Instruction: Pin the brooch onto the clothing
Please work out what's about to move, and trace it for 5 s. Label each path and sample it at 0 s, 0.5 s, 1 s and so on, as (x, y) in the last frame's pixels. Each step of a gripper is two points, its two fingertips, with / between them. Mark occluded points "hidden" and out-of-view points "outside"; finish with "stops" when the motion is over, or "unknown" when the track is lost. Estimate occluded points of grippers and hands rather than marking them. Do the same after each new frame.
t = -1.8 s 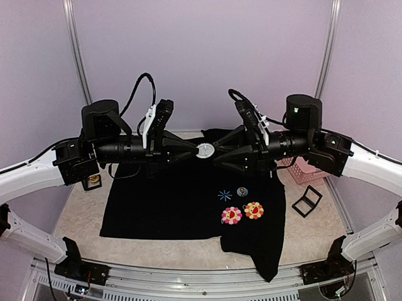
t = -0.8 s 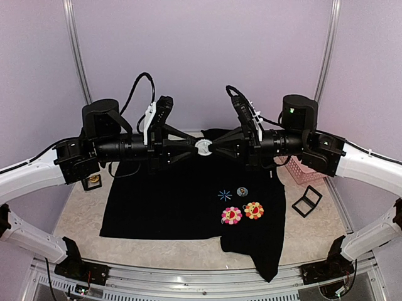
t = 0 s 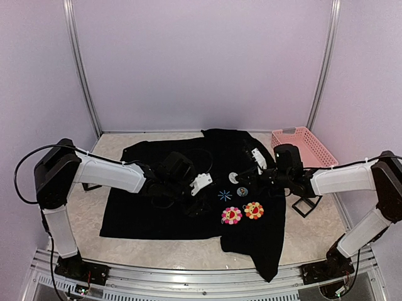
round blue-green brooch: (234, 178) (230, 184) (224, 191) (218, 201) (215, 206) (213, 207) stops
robot's left gripper: (206, 198)/(211, 211) (206, 206)/(208, 211) (207, 212)/(207, 212) (207, 212)/(207, 212) (207, 211)/(207, 211) (207, 211)/(207, 211) (207, 211)/(207, 211) (206, 210)/(207, 213) (205, 205)/(206, 210) (208, 210)/(208, 210) (207, 209)/(207, 209)
robot's right gripper: (236, 178)/(236, 178) (233, 184)/(233, 184) (225, 193)/(225, 193) (220, 203)/(220, 203) (217, 210)/(217, 210) (217, 209)/(217, 209) (215, 214)/(215, 214) (213, 213)/(213, 213) (213, 212)/(213, 212) (214, 212)/(214, 212) (213, 219)/(216, 209)

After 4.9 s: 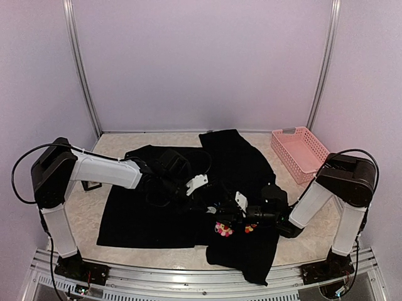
round blue-green brooch: (212, 210) (211, 208) (210, 208) (210, 207) (210, 206) (210, 206) (210, 205) (210, 202) (210, 200) (210, 201) hidden
robot's left gripper: (207, 210)/(207, 210) (207, 209)/(207, 209) (206, 208)/(206, 208) (206, 207)/(206, 207) (206, 206)/(206, 206) (206, 206)/(206, 206) (206, 206)/(206, 206) (206, 204)/(206, 204) (207, 201)/(207, 201) (207, 202)/(207, 202) (204, 211)/(204, 214)
robot's right gripper: (214, 218)/(216, 208) (214, 215)/(214, 213) (213, 214)/(213, 214) (213, 214)/(213, 214) (213, 220)/(216, 207) (208, 215)/(210, 205) (207, 210)/(208, 205) (208, 206)/(208, 204) (210, 203)/(210, 202) (211, 204)/(212, 201) (221, 193)/(226, 187)

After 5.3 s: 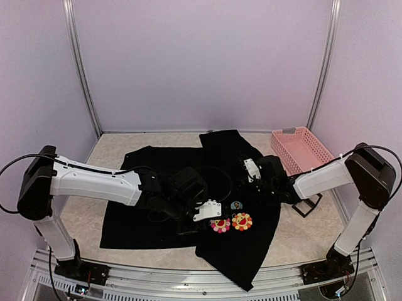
round blue-green brooch: hidden (217, 199) (218, 198) (217, 202) (214, 214) (212, 219) (212, 219) (212, 219) (211, 221) stops
black T-shirt: (196, 197) (200, 194) (203, 191) (202, 191) (199, 194) (197, 196) (197, 196) (197, 196) (198, 198) stops
robot's left gripper: (205, 223)/(205, 231) (159, 188)/(163, 190) (138, 185)/(144, 184) (153, 215)/(158, 217) (122, 211)/(127, 210) (120, 185)/(127, 183) (125, 191)/(133, 189) (126, 191)/(134, 190) (126, 191)/(134, 190) (123, 190)/(131, 188) (118, 168)/(128, 164)
robot's right gripper: (234, 187)/(239, 185) (254, 185)/(256, 185) (260, 169)/(262, 169) (243, 229)/(243, 229) (264, 249)/(264, 249) (259, 215)/(259, 215) (231, 255)/(239, 251) (238, 257)/(247, 253) (244, 258)/(244, 258) (233, 281)/(237, 275) (235, 176)/(245, 174)

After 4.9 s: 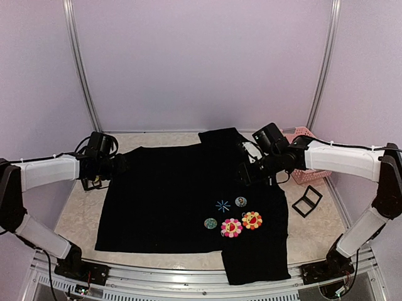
robot's left gripper: (118, 170)/(128, 166) (114, 162)/(124, 158) (99, 168)/(110, 166) (91, 176)/(105, 172) (90, 178)/(105, 174) (92, 178)/(104, 174) (96, 177)/(101, 175) (92, 178)/(105, 174) (93, 180)/(107, 175) (100, 178)/(105, 176) (100, 178)/(105, 176)
robot's right gripper: (233, 181)/(242, 179) (251, 154)/(259, 155) (247, 156)/(255, 156) stops

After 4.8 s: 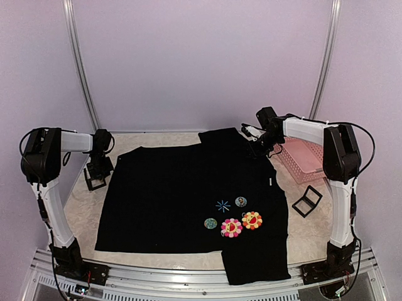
round gold brooch with white back: (100, 177) (100, 177) (99, 174) (101, 165) (116, 144) (169, 118) (195, 154) (180, 163) (184, 162) (183, 160) (188, 155)
robot's left gripper: (100, 178)/(104, 177) (100, 178)/(103, 177) (98, 173)/(100, 172) (99, 172)/(99, 172) (121, 126)/(122, 126) (181, 70)/(181, 70) (196, 147)/(196, 147) (177, 153)/(177, 153) (183, 151)/(183, 151) (183, 148)/(183, 149) (181, 141)/(186, 155)
robot's right gripper: (246, 158)/(252, 156) (245, 158)/(252, 156) (246, 158)/(252, 156) (246, 158)/(252, 156) (240, 148)/(245, 146) (229, 88)/(230, 85) (207, 160)/(205, 150) (194, 192)/(191, 175) (186, 159)/(186, 154) (188, 157)/(188, 155) (192, 154)/(192, 154)

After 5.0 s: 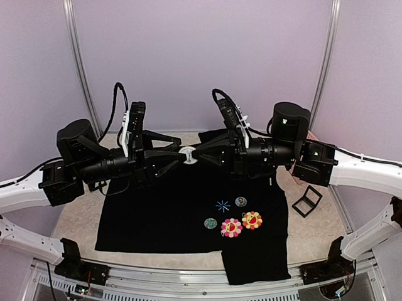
round gold brooch with white back: (188, 155) (189, 157) (189, 159) (187, 157) (188, 158) (185, 159) (186, 161) (185, 162) (185, 163) (188, 164) (192, 163)
robot's left gripper: (180, 141)/(185, 155) (184, 149)/(184, 151) (185, 155)/(185, 155) (181, 155)/(181, 155) (181, 156)/(181, 156) (178, 158)/(178, 158) (179, 161)/(179, 161) stops
robot's right gripper: (193, 153)/(193, 153) (194, 154)/(194, 154) (194, 156)/(194, 156) (193, 163)/(194, 149) (188, 168)/(189, 154) (187, 165)/(188, 156) (187, 167)/(187, 155) (186, 166)/(186, 160) (183, 164)/(183, 160) (193, 179)/(190, 163) (192, 163)/(192, 159)

